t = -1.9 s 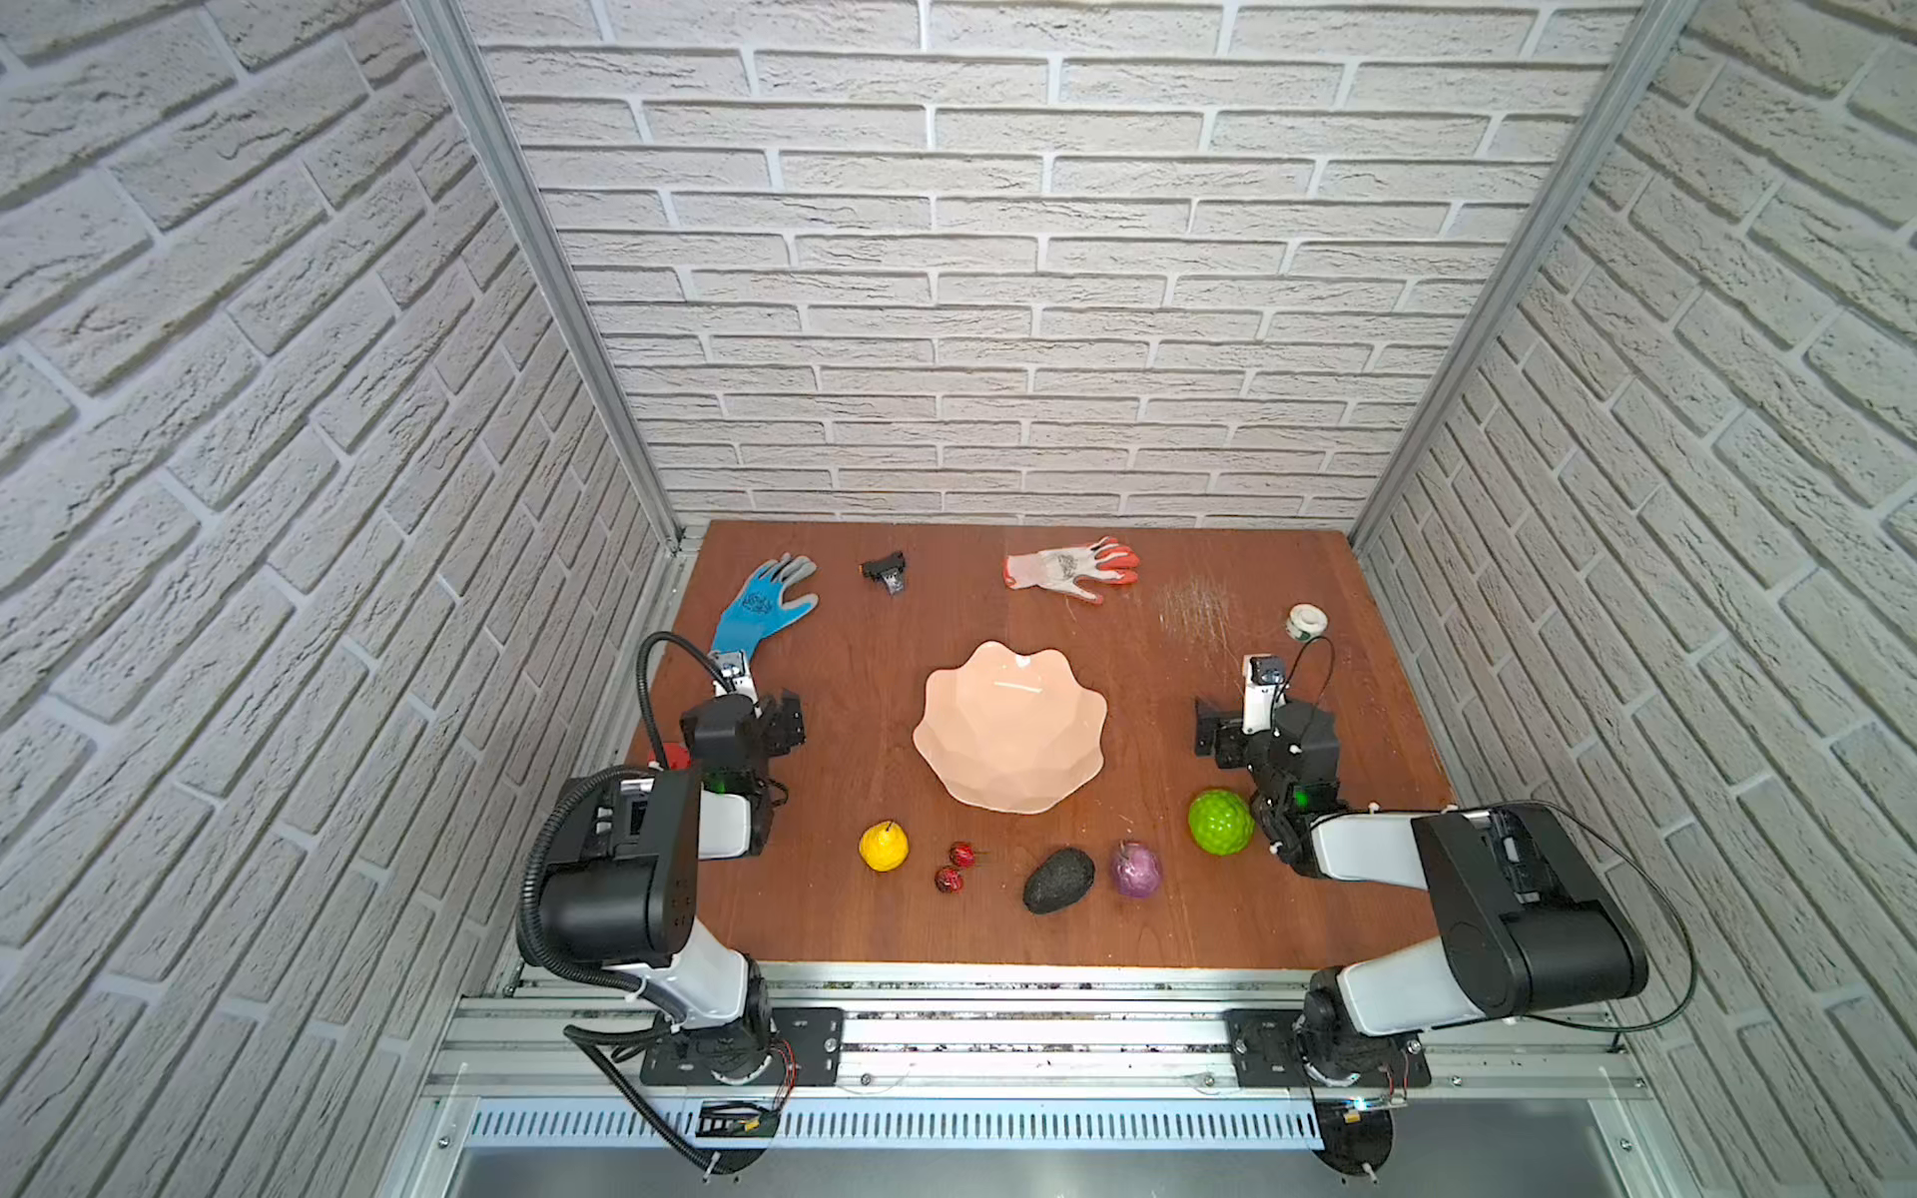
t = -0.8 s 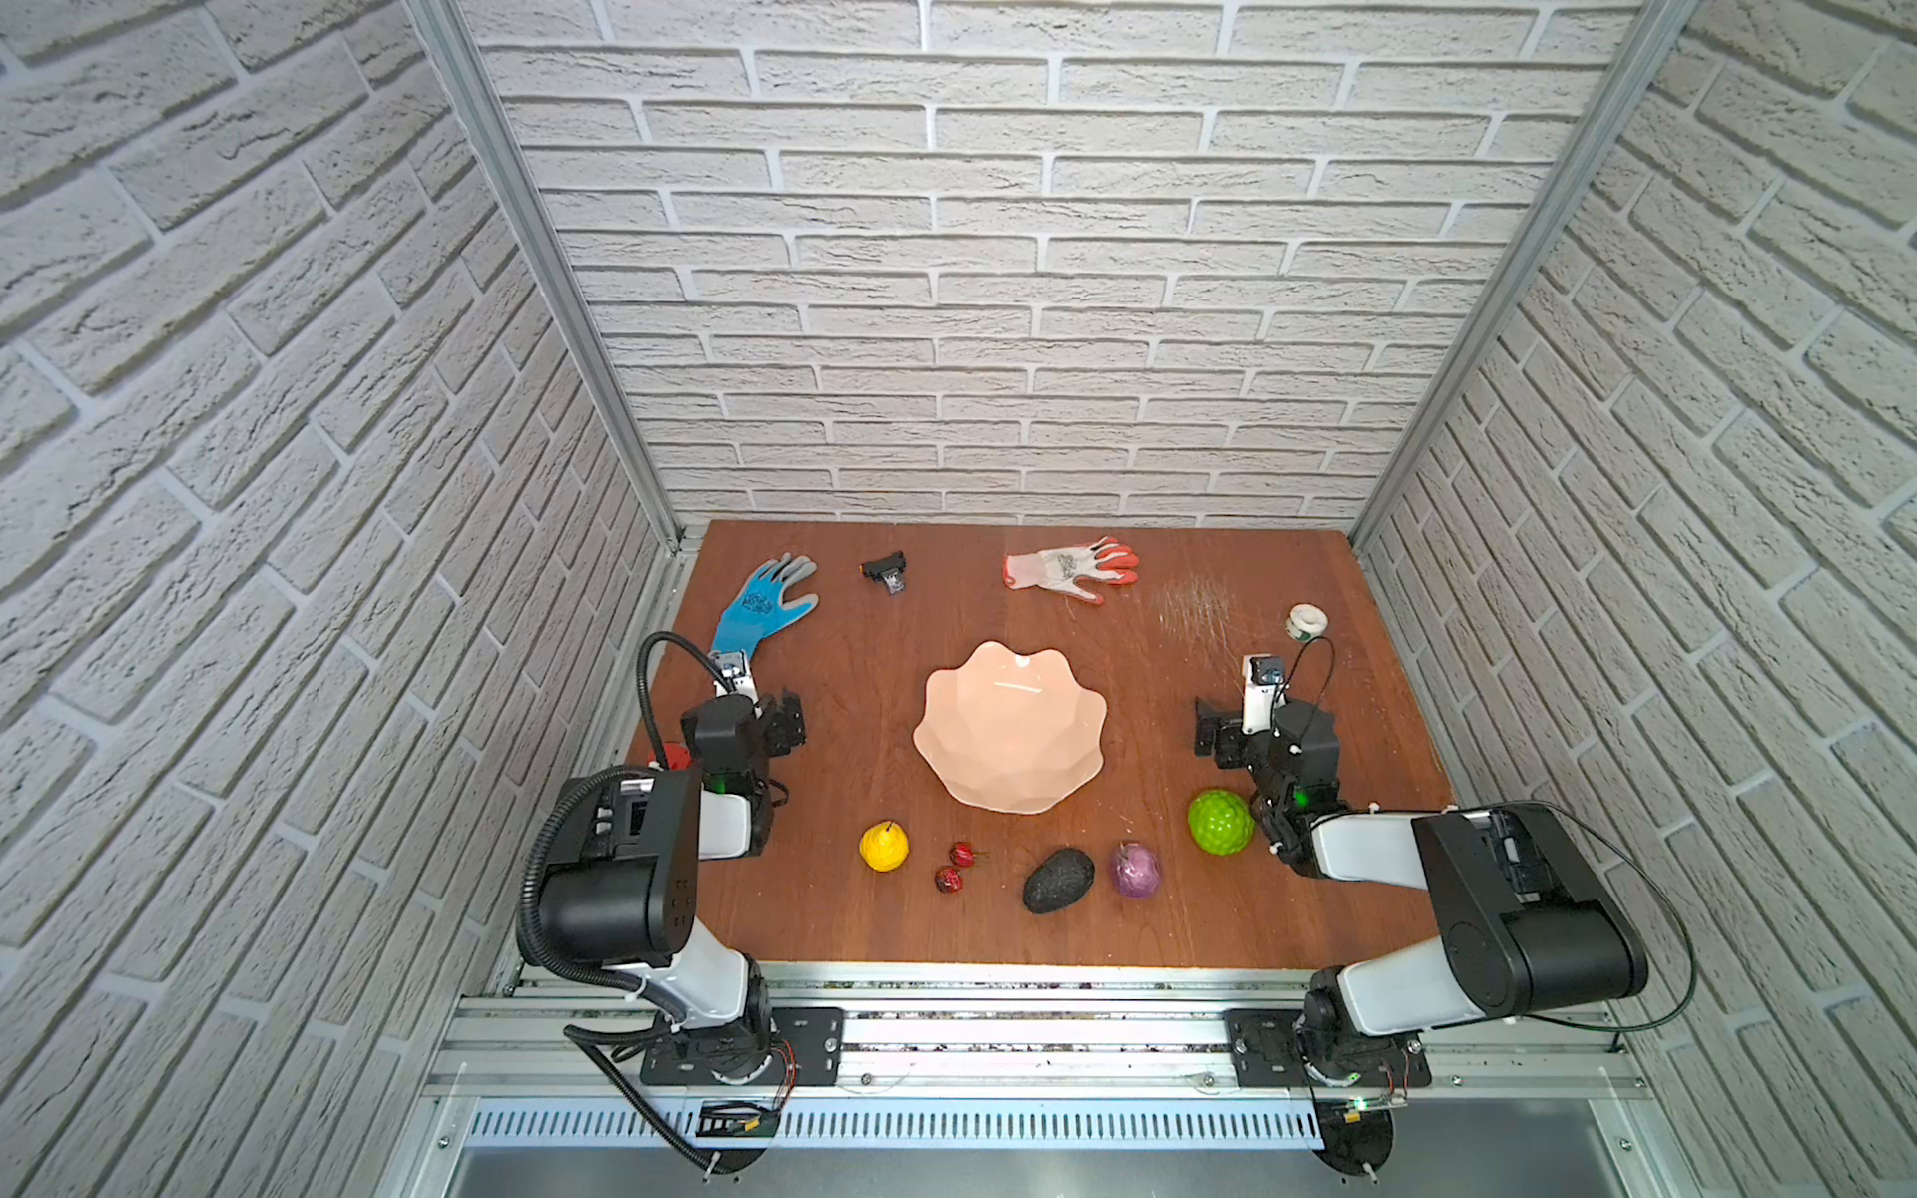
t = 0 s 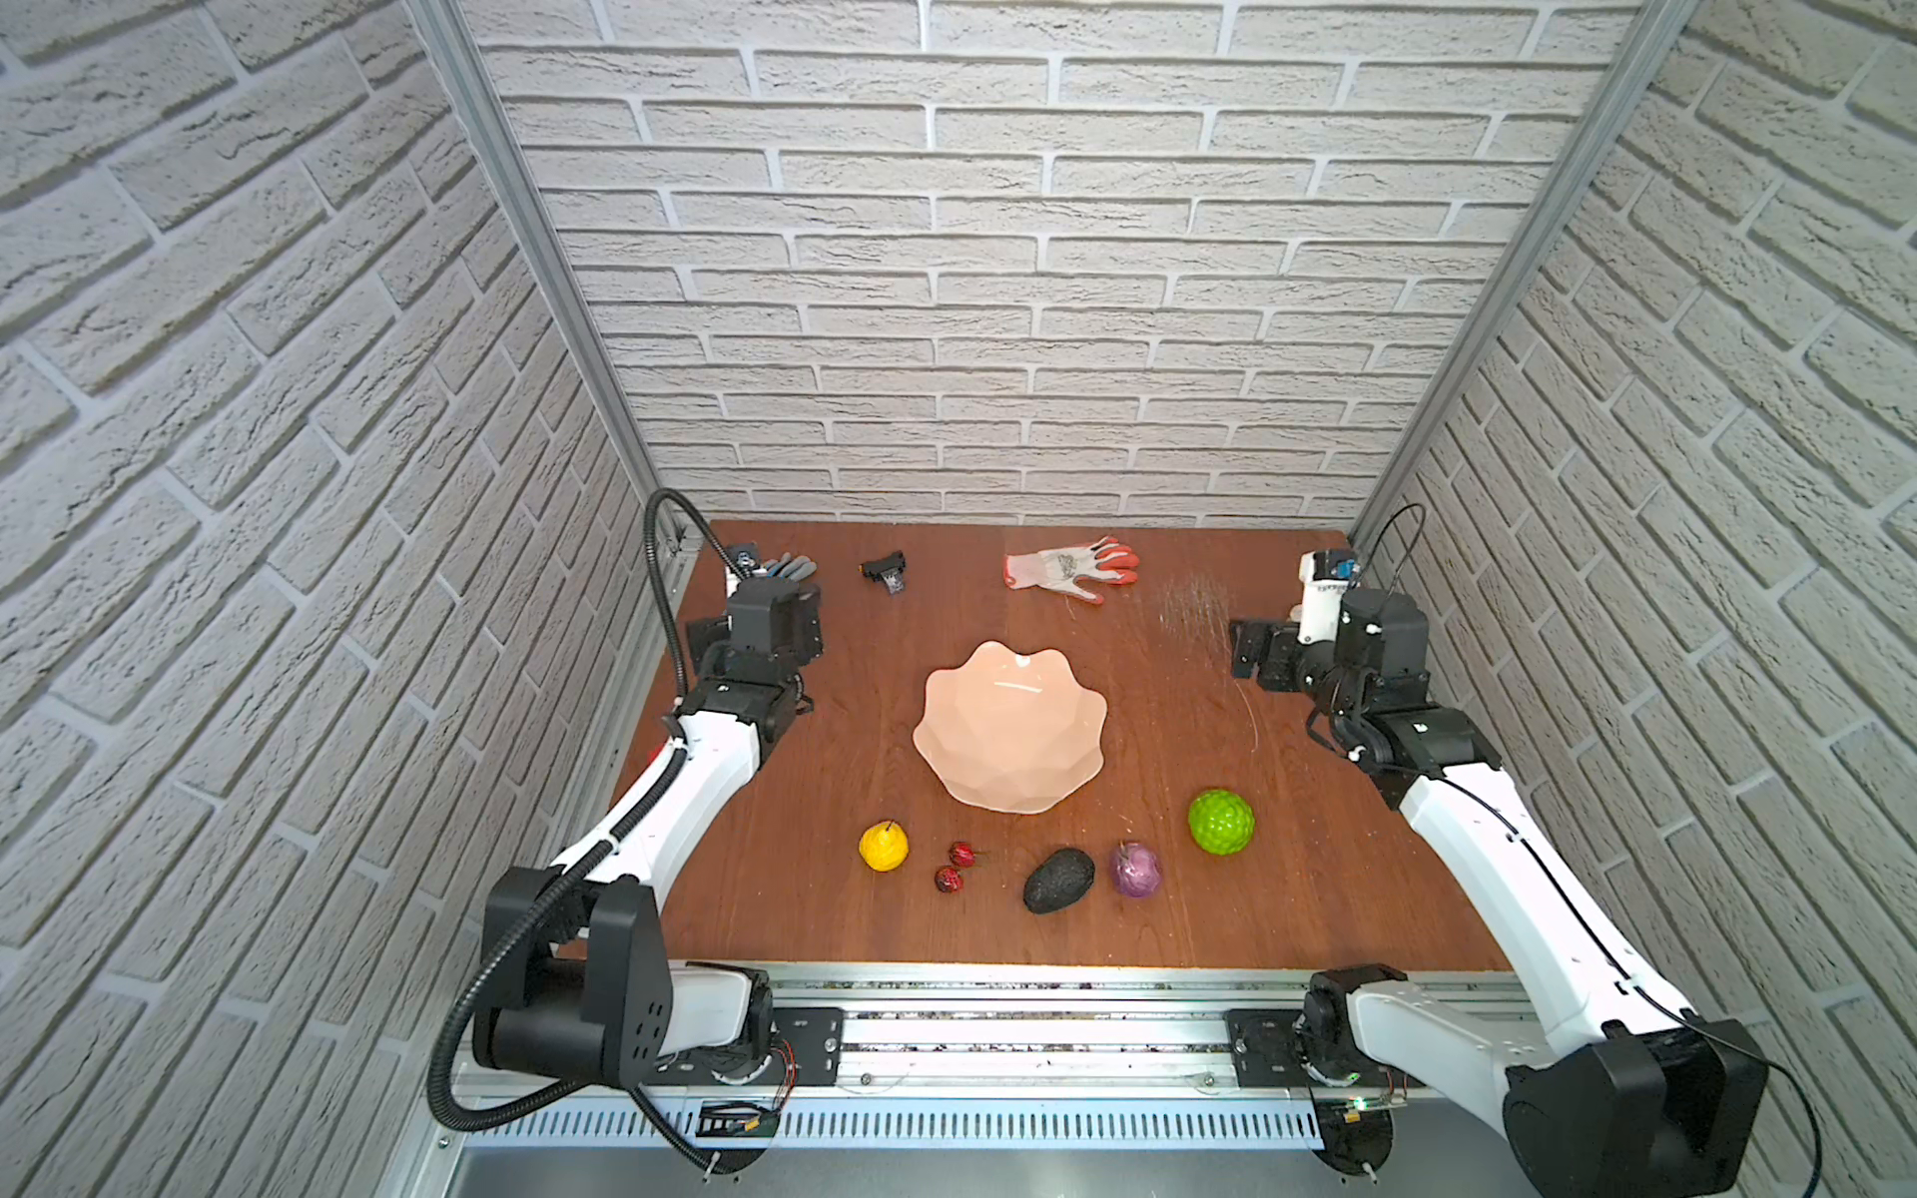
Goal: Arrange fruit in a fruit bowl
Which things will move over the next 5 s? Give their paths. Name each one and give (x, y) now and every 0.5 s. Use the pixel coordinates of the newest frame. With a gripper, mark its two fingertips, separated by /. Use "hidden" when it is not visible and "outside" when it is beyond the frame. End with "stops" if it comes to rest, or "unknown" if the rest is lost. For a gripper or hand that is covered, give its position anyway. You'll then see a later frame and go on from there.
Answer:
bumpy green fruit: (1219, 821) (1219, 821) (1219, 821) (1219, 821) (1219, 821) (1219, 821) (1219, 821) (1214, 802) (1182, 707) (1054, 676) (1021, 684)
robot's left gripper: (709, 624)/(788, 608) (747, 646)/(826, 635) (749, 675)/(828, 658) (749, 690)/(827, 669) (743, 694)/(822, 672) (743, 696)/(821, 673) (736, 698)/(815, 674) (729, 700)/(808, 675) (714, 701)/(793, 674) (698, 713)/(779, 682) (693, 715)/(773, 684)
robot's right gripper: (1232, 624)/(1306, 629) (1222, 735)/(1302, 744) (1192, 798)/(1269, 802) (1179, 815)/(1253, 818) (1178, 821)/(1252, 822) (1182, 823)/(1249, 823) (1185, 824)/(1245, 824) (1181, 805)/(1239, 804) (1150, 709)/(1207, 702) (1024, 681)/(1073, 665) (985, 707)/(1031, 690)

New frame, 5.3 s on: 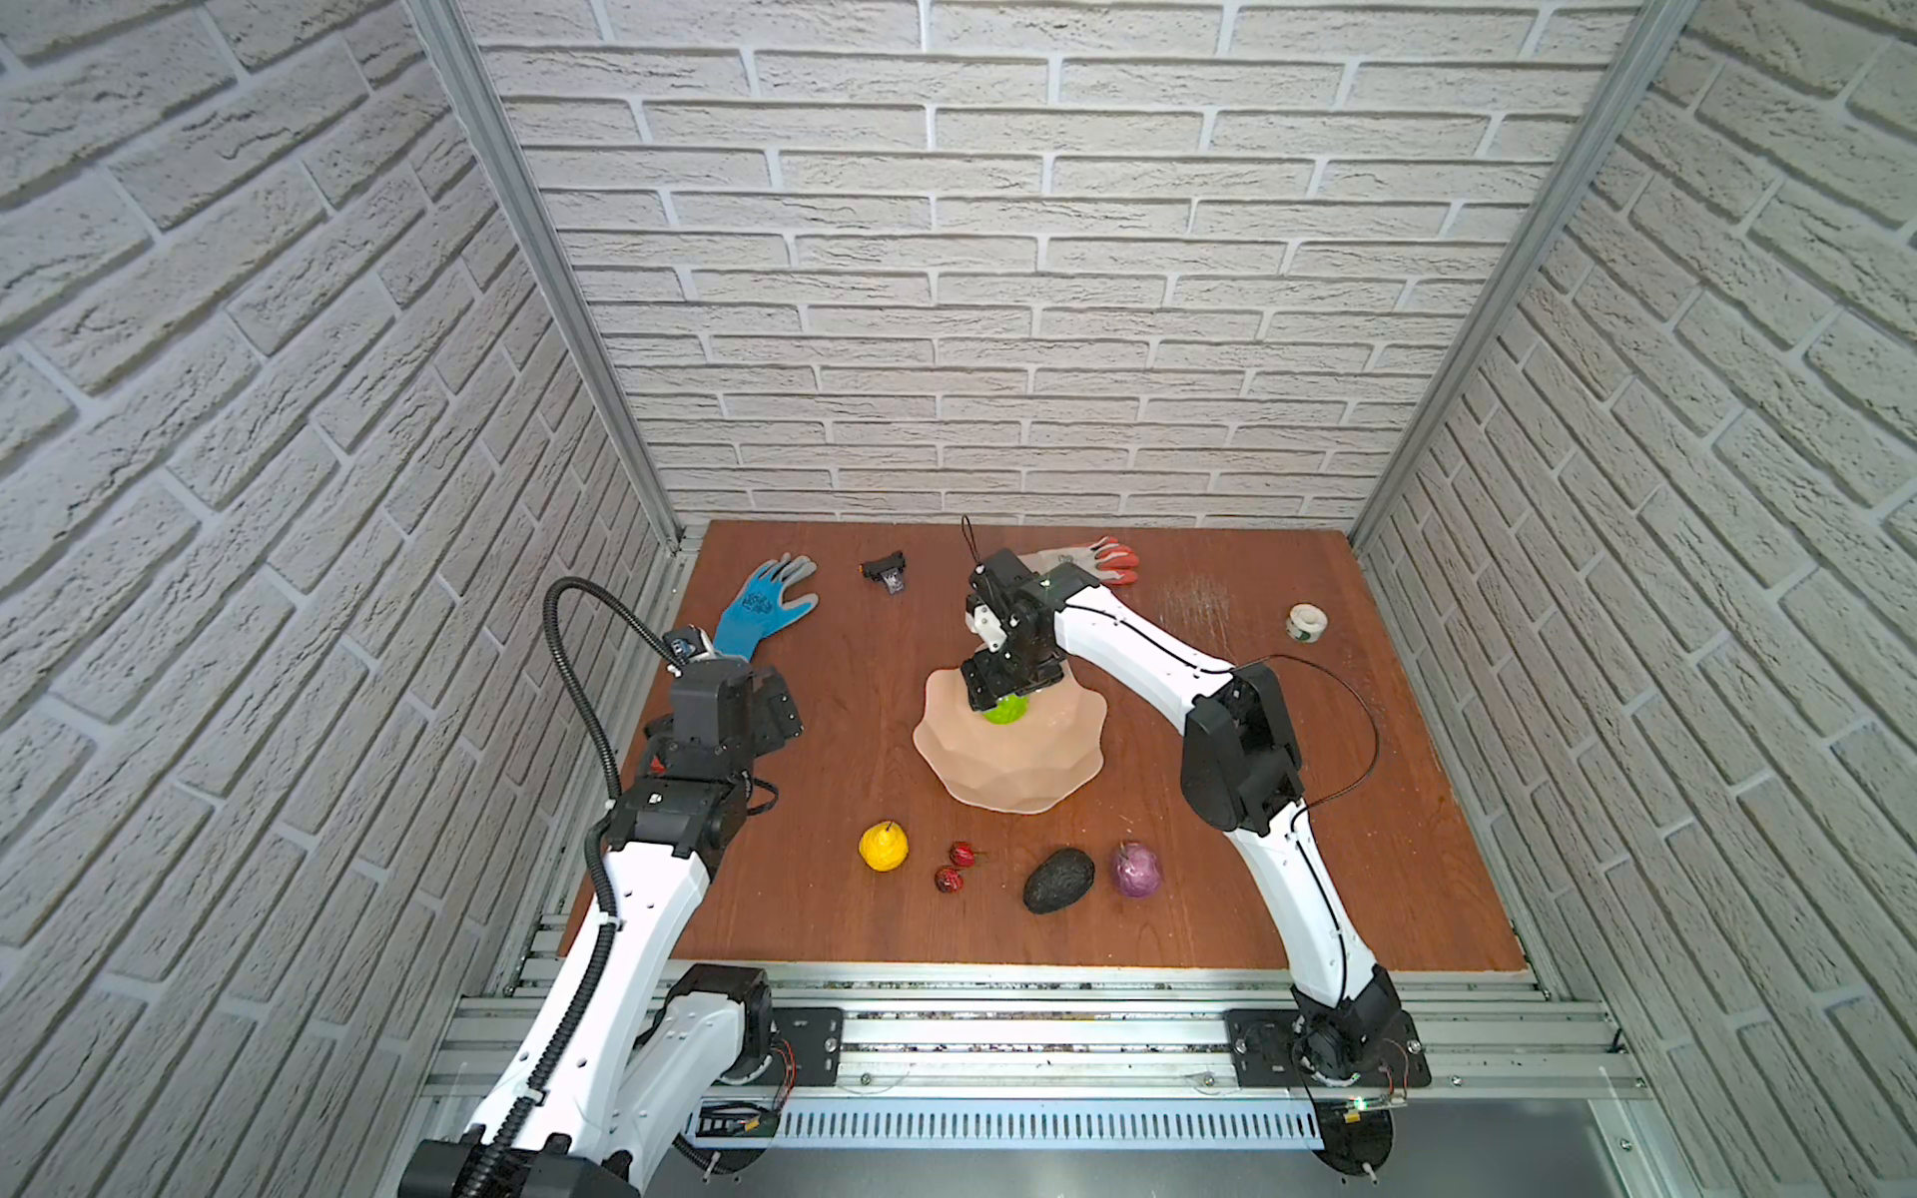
bumpy green fruit: (1003, 692) (997, 695) (1003, 710) (1025, 722) stops
robot's right gripper: (975, 705)/(1020, 688) (969, 705)/(1013, 687) (963, 712)/(1014, 688) (961, 713)/(1012, 688) (961, 689)/(1013, 661) (1004, 708)/(1059, 677) (1070, 752)/(1130, 726) (1123, 857)/(1188, 838) (1107, 886)/(1163, 869) stops

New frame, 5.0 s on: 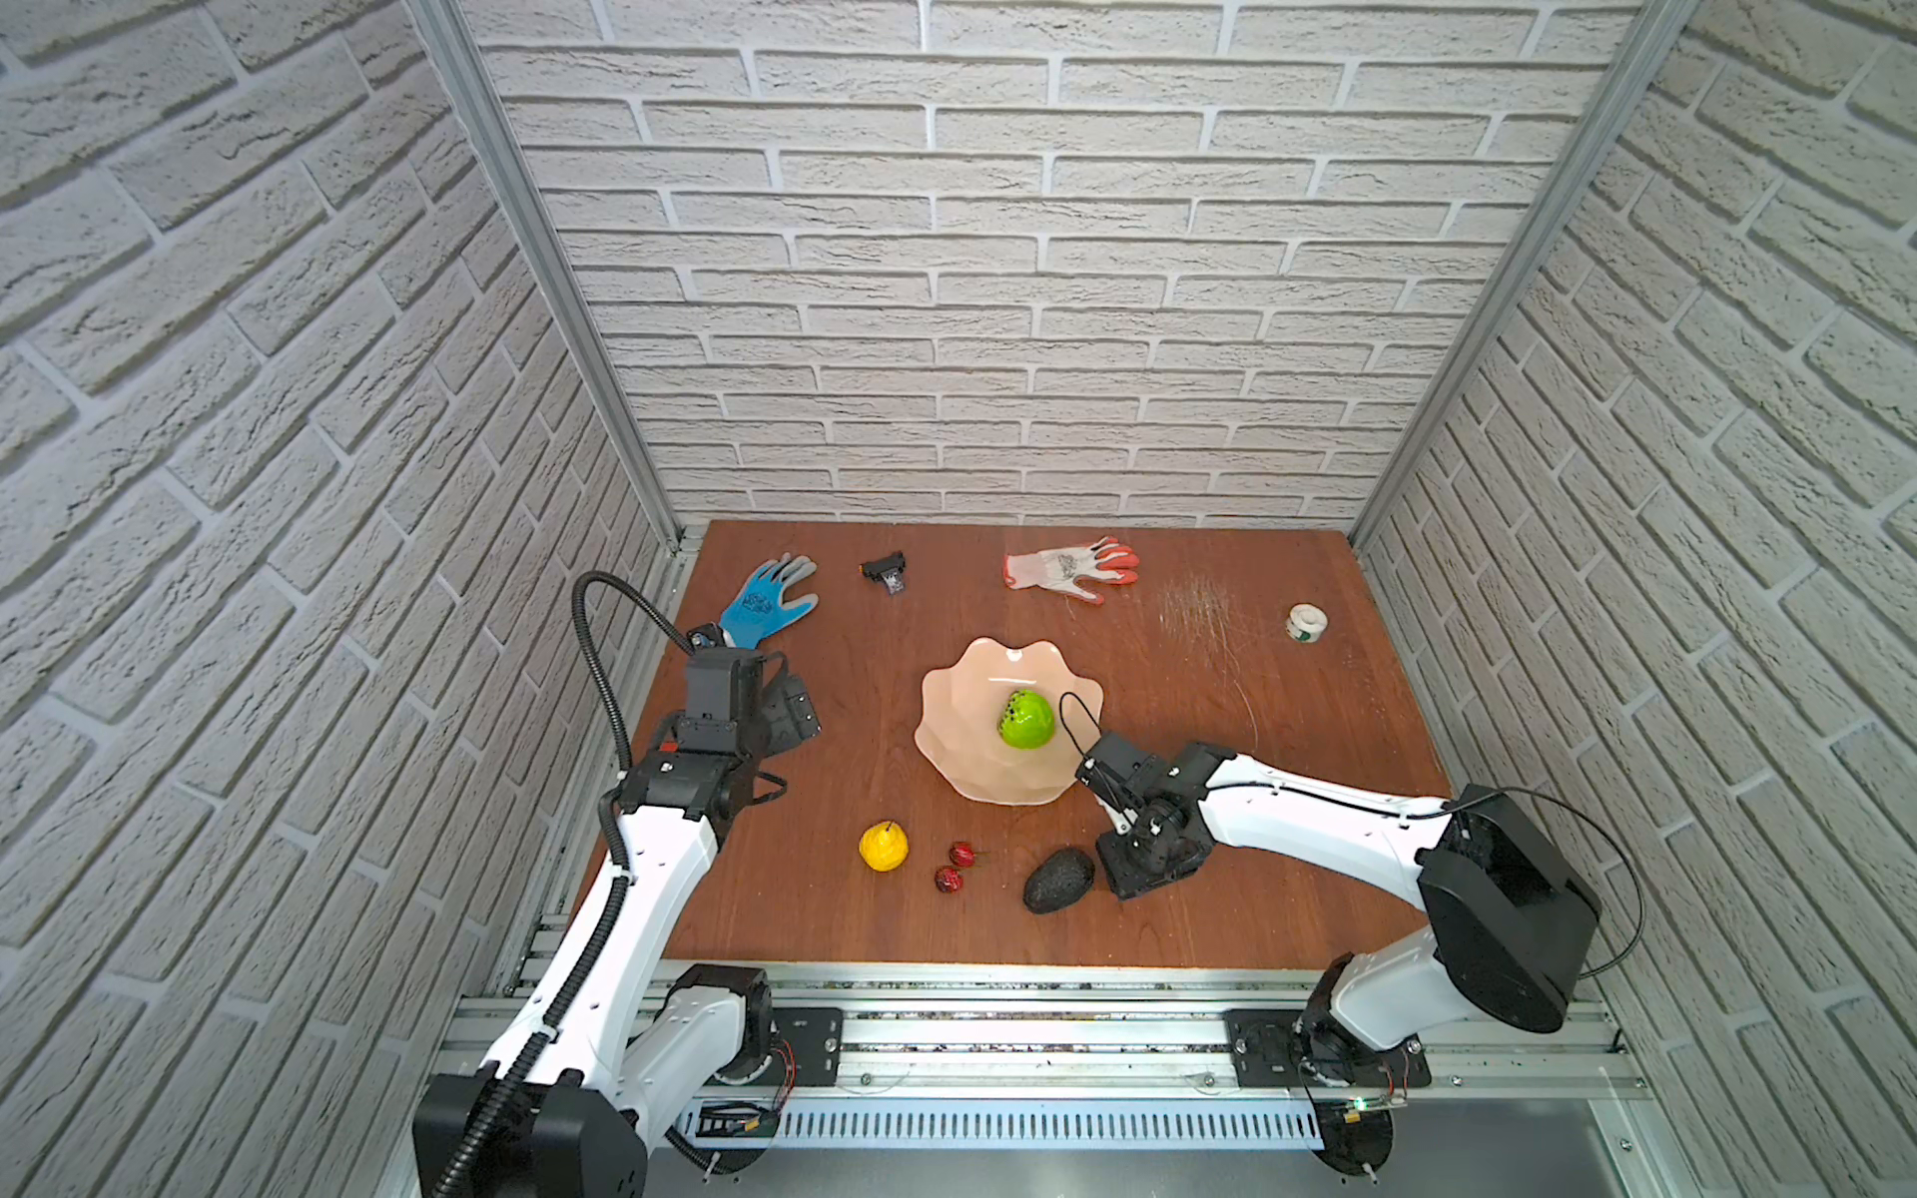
robot's right gripper: (1113, 887)/(1148, 874) (1103, 831)/(1138, 818) (1017, 732)/(1049, 715) (962, 727)/(991, 710) (964, 717)/(990, 698) (966, 721)/(996, 699) (959, 708)/(996, 679) (971, 685)/(1012, 654) (1064, 775)/(1115, 753) (1075, 871)/(1136, 875) (1035, 885)/(1096, 890)

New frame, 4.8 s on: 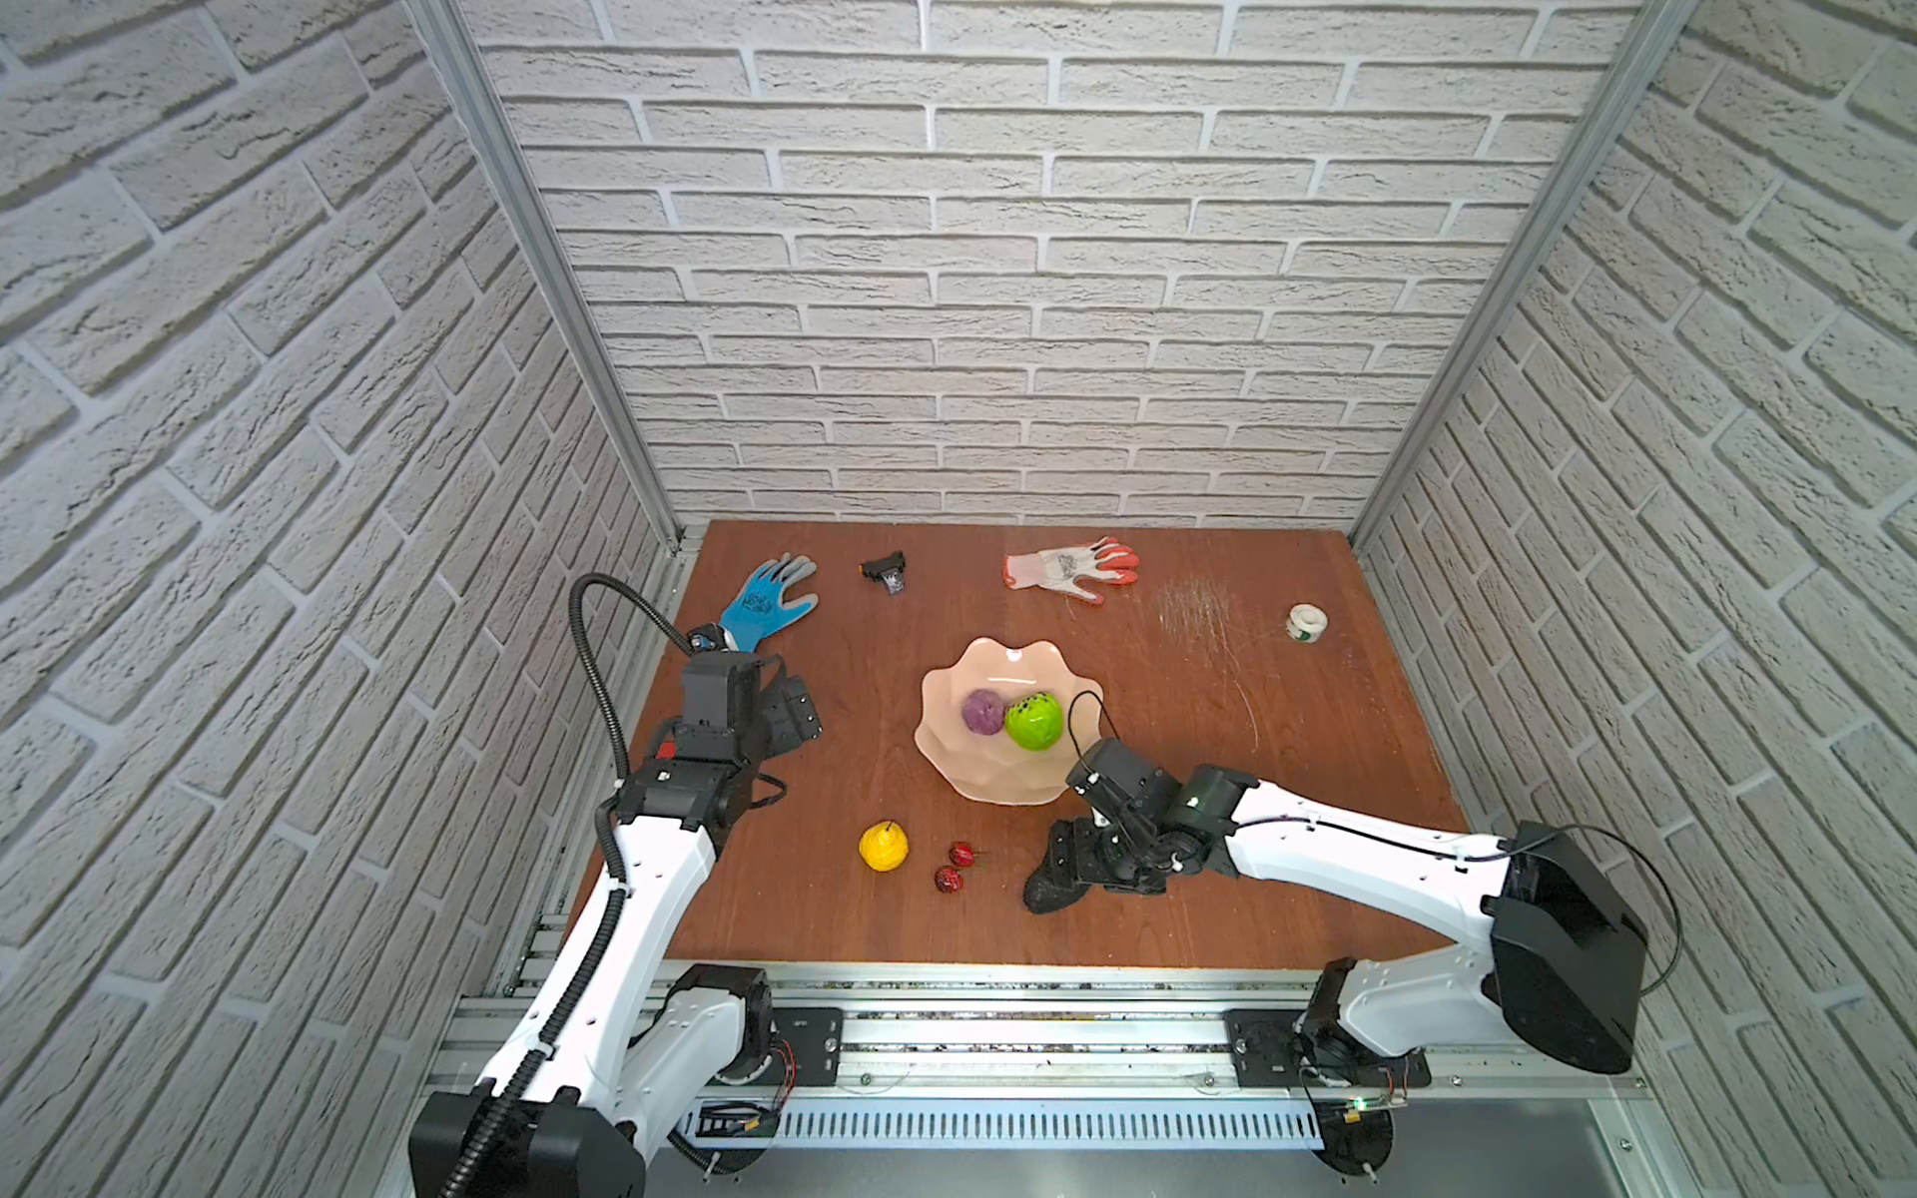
dark avocado: (1057, 881) (1056, 879) (1050, 875) (1046, 877) (1062, 890) (1030, 813) (1011, 781) (1004, 769) (1009, 767) stops
robot's left gripper: (724, 722)/(799, 693) (722, 723)/(798, 694) (720, 722)/(797, 694) (720, 723)/(797, 694) (719, 722)/(797, 694) (718, 723)/(795, 694) (707, 726)/(786, 696) (711, 729)/(789, 698) (711, 729)/(789, 698) (717, 729)/(795, 700) (760, 737)/(831, 715)
robot's right gripper: (1044, 874)/(1105, 880) (1025, 887)/(1082, 889) (1007, 890)/(1067, 882) (1009, 887)/(1057, 879) (1024, 900)/(1066, 890) (1008, 818)/(1048, 795) (987, 785)/(1020, 762) (995, 787)/(1024, 760) (1005, 787)/(1036, 754) (1003, 781)/(1036, 744) (992, 747)/(1030, 711)

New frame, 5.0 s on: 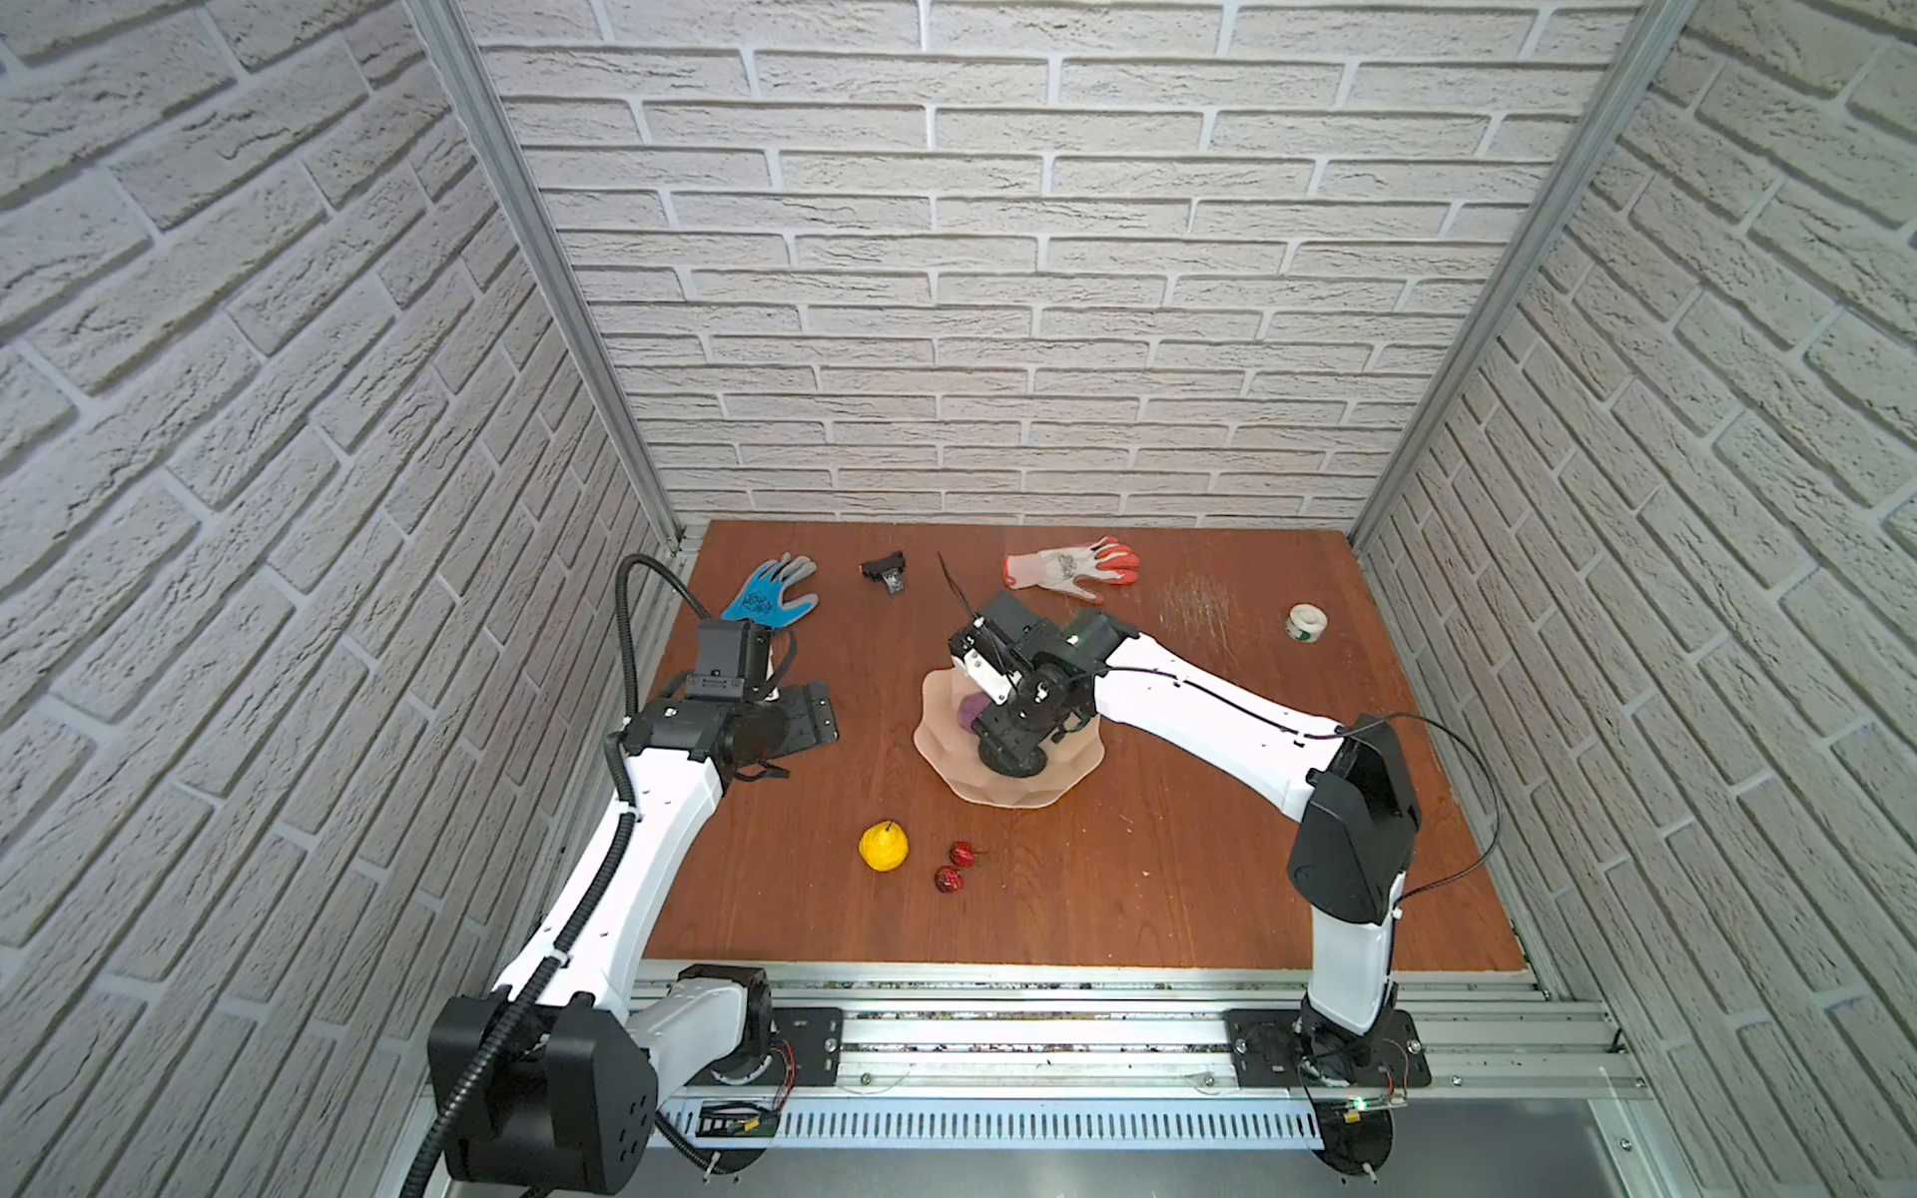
yellow fruit: (884, 848) (884, 848) (884, 848) (884, 848) (884, 848) (884, 848) (884, 845) hidden hidden (955, 716) (958, 725)
robot's left gripper: (760, 737)/(831, 715) (835, 808)/(902, 800) (852, 848)/(915, 847) (865, 852)/(917, 851) (861, 861)/(917, 859) (868, 857)/(914, 855) (870, 857)/(911, 855) (874, 791)/(917, 788) (916, 724)/(957, 725) (947, 729)/(985, 733) (950, 737)/(988, 741)
robot's right gripper: (992, 747)/(1030, 711) (986, 733)/(1028, 704) (982, 708)/(1026, 684) (979, 709)/(1022, 685) (975, 713)/(1018, 689) (975, 719)/(1016, 695) (975, 719)/(1016, 696) (975, 715)/(1017, 692) (987, 708)/(1030, 685) (1008, 722)/(1052, 699) (1009, 720)/(1054, 697)

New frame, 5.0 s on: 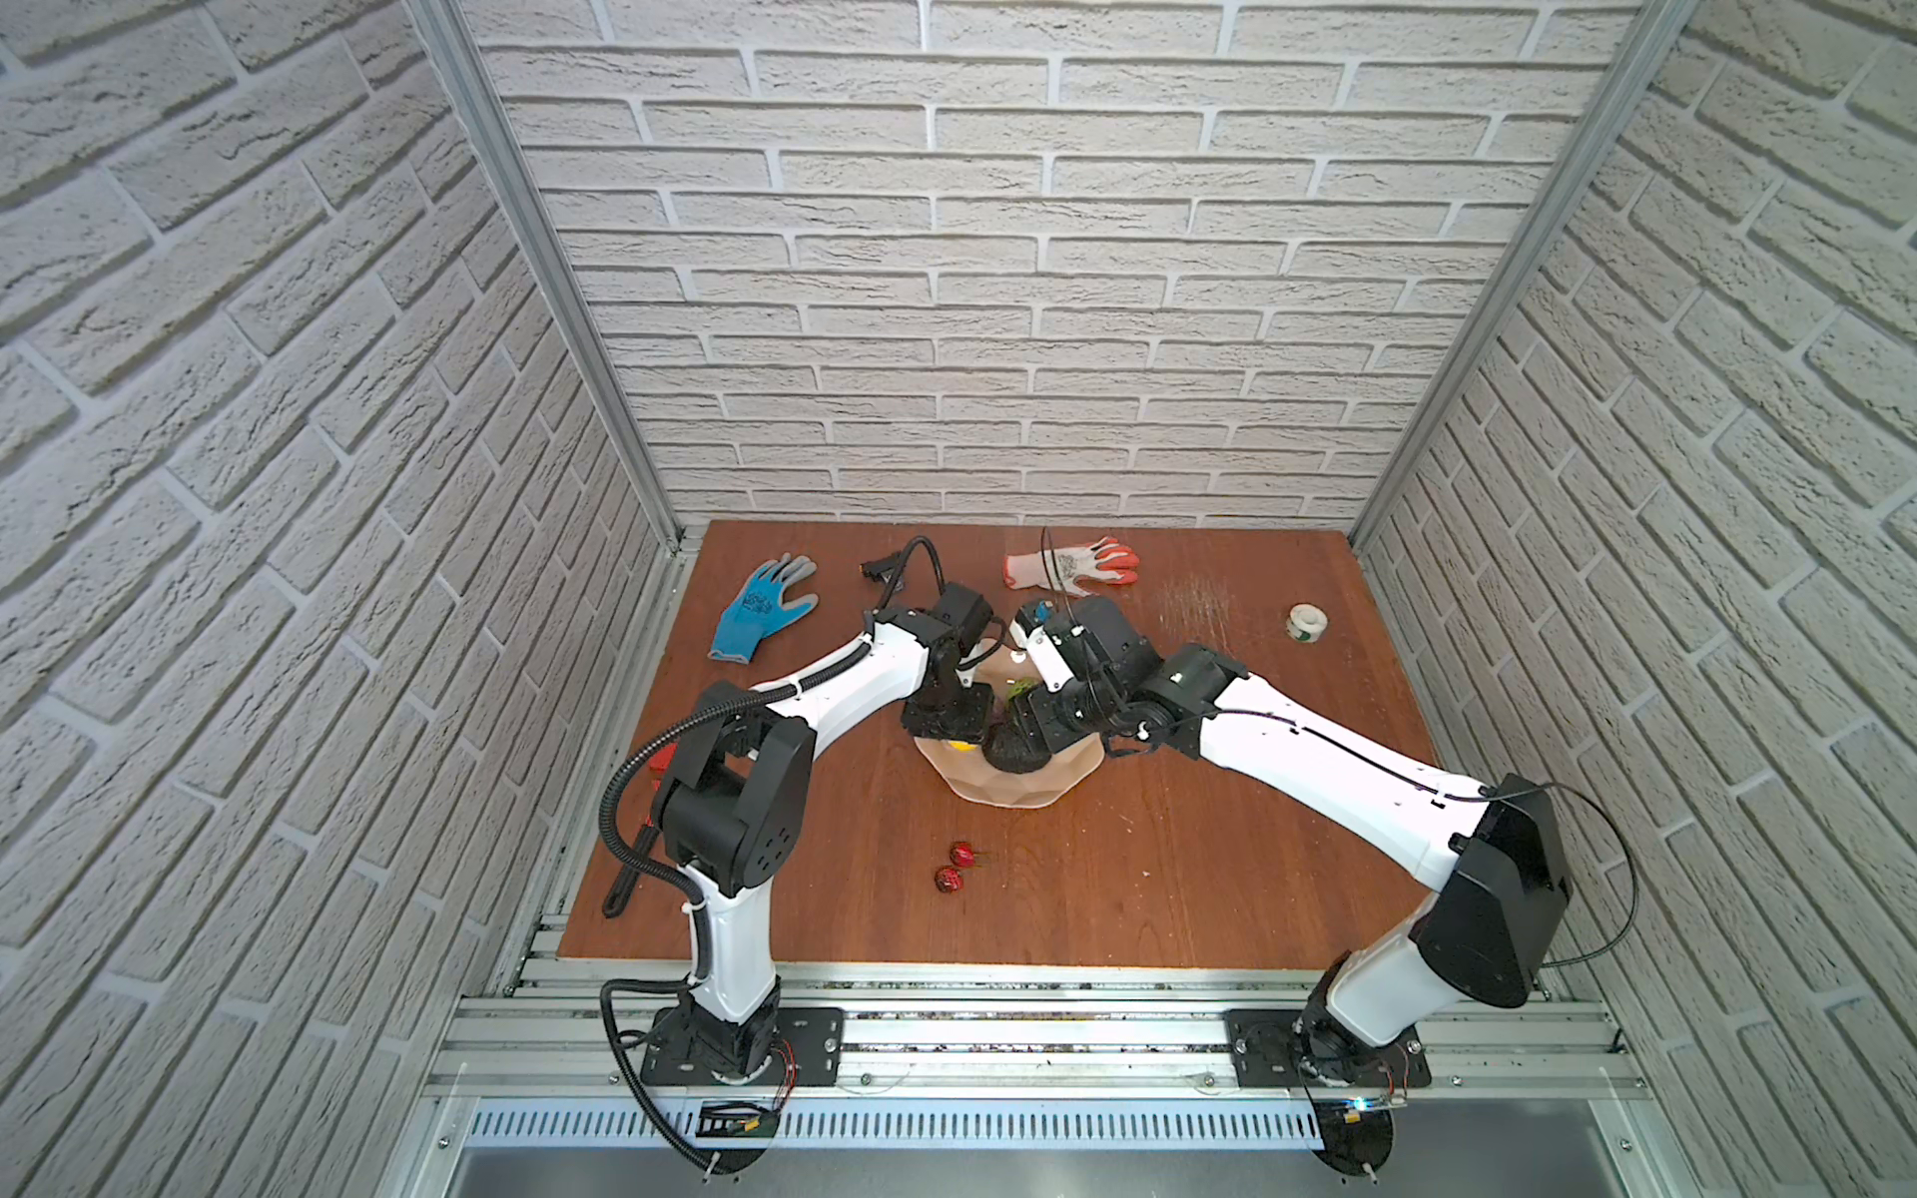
robot's left gripper: (950, 737)/(988, 741) (951, 736)/(988, 740) (948, 739)/(992, 743) (942, 725)/(989, 729) (900, 687)/(946, 685) (800, 715)/(850, 703) stops
robot's right gripper: (1009, 720)/(1054, 697) (1009, 720)/(1055, 697) (1009, 721)/(1055, 698) (1004, 721)/(1051, 697) (1003, 727)/(1043, 707) (961, 864)/(993, 839) (969, 903)/(1004, 881) (958, 887)/(992, 866) (949, 879)/(981, 859) stops

